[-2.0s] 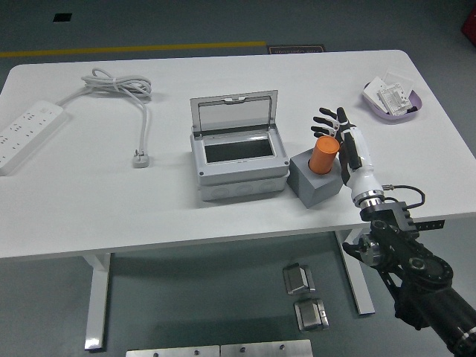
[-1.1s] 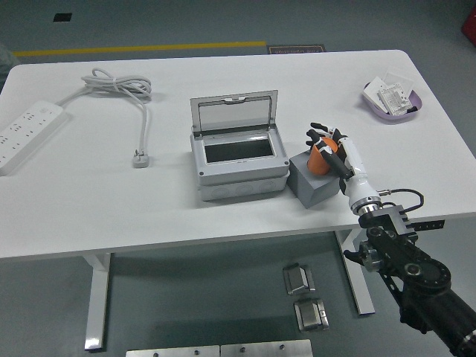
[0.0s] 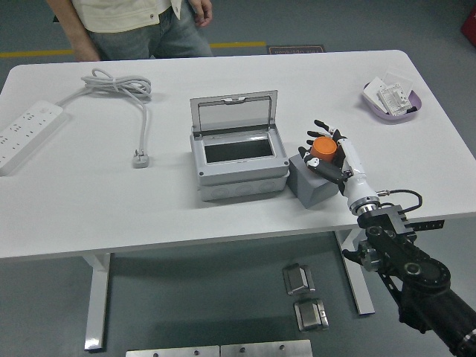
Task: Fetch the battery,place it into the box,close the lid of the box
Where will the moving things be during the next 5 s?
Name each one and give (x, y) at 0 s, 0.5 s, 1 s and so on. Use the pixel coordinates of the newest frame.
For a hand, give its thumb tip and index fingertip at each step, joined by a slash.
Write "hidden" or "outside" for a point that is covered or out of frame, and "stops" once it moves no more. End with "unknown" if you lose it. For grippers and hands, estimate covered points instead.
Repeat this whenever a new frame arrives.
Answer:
orange cylindrical battery: (322, 157) (324, 157) (324, 157) (324, 157) (325, 155) (320, 134) (278, 104) (248, 118) (248, 134) (261, 143) (260, 143)
black and white robot hand: (300, 148)/(315, 121) (311, 146)/(309, 132) (308, 144)/(307, 135) (308, 143)/(306, 136) (310, 137)/(306, 130) (302, 120)/(298, 112) (255, 103)/(248, 95) (226, 122)/(220, 114) (227, 138)/(220, 130) (241, 146)/(234, 138) (238, 144)/(232, 136)
human hand on the left: (99, 65)/(92, 74) (145, 57)/(138, 61) (176, 47)/(172, 57) (187, 63)/(188, 85) (188, 69)/(191, 90) (195, 72)/(197, 92) (216, 87)/(215, 104) (213, 103)/(211, 125) (213, 103)/(211, 125) (214, 102)/(213, 125) (216, 100)/(213, 126)
human hand on the right: (197, 22)/(201, 26) (264, 47)/(269, 53) (251, 49)/(257, 58) (244, 64)/(254, 93) (245, 63)/(254, 94) (243, 68)/(253, 94) (237, 86)/(246, 100) (236, 89)/(245, 109) (238, 92)/(246, 113) stops

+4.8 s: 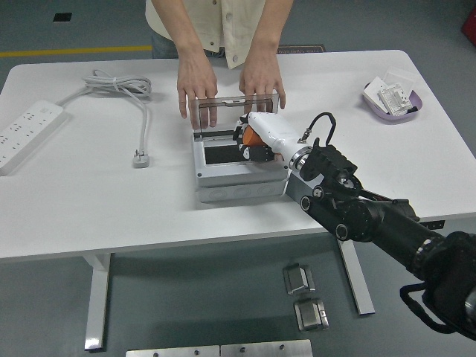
orange cylindrical battery: (261, 143) (257, 143) (251, 146) (237, 157) hidden hidden hidden hidden hidden hidden hidden
transparent box lid: (235, 115) (235, 115) (235, 116) (235, 118) (236, 122) (236, 123) (236, 123) (236, 123) (236, 125) (239, 137) (244, 149)
black and white robot hand: (240, 145)/(234, 138) (235, 143)/(229, 135) (229, 143)/(223, 132) (214, 147)/(215, 131) (196, 150)/(197, 130) (197, 133)/(199, 111) (219, 107)/(222, 87) (230, 106)/(234, 89) (234, 111)/(238, 95) (225, 127)/(229, 111) (220, 141)/(223, 123)
human hand on the left: (216, 100)/(213, 126) (215, 100)/(213, 126) (215, 101)/(213, 126) (215, 101)/(213, 126) (215, 101)/(213, 126) (215, 101)/(213, 126) (215, 101)/(213, 126) (215, 101)/(213, 126) (215, 101)/(213, 125) (215, 99)/(213, 125) (195, 72)/(193, 92)

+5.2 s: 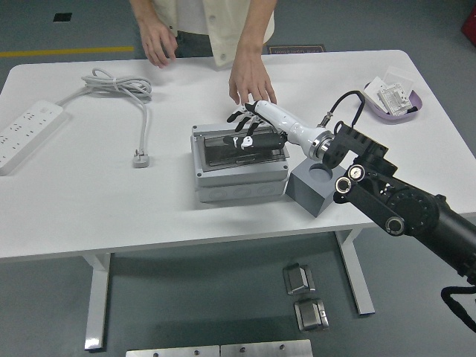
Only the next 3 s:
black and white robot hand: (224, 139)/(228, 120) (263, 120)/(269, 98) (371, 36)/(385, 9) (408, 63)/(412, 48) (412, 72)/(402, 59) (422, 73)/(381, 62) (439, 75)/(378, 62)
human hand on the left: (176, 49)/(173, 59) (18, 11)/(13, 18) outside outside outside outside outside
human hand on the right: (237, 103)/(246, 109) (28, 36)/(33, 48) outside outside outside outside outside

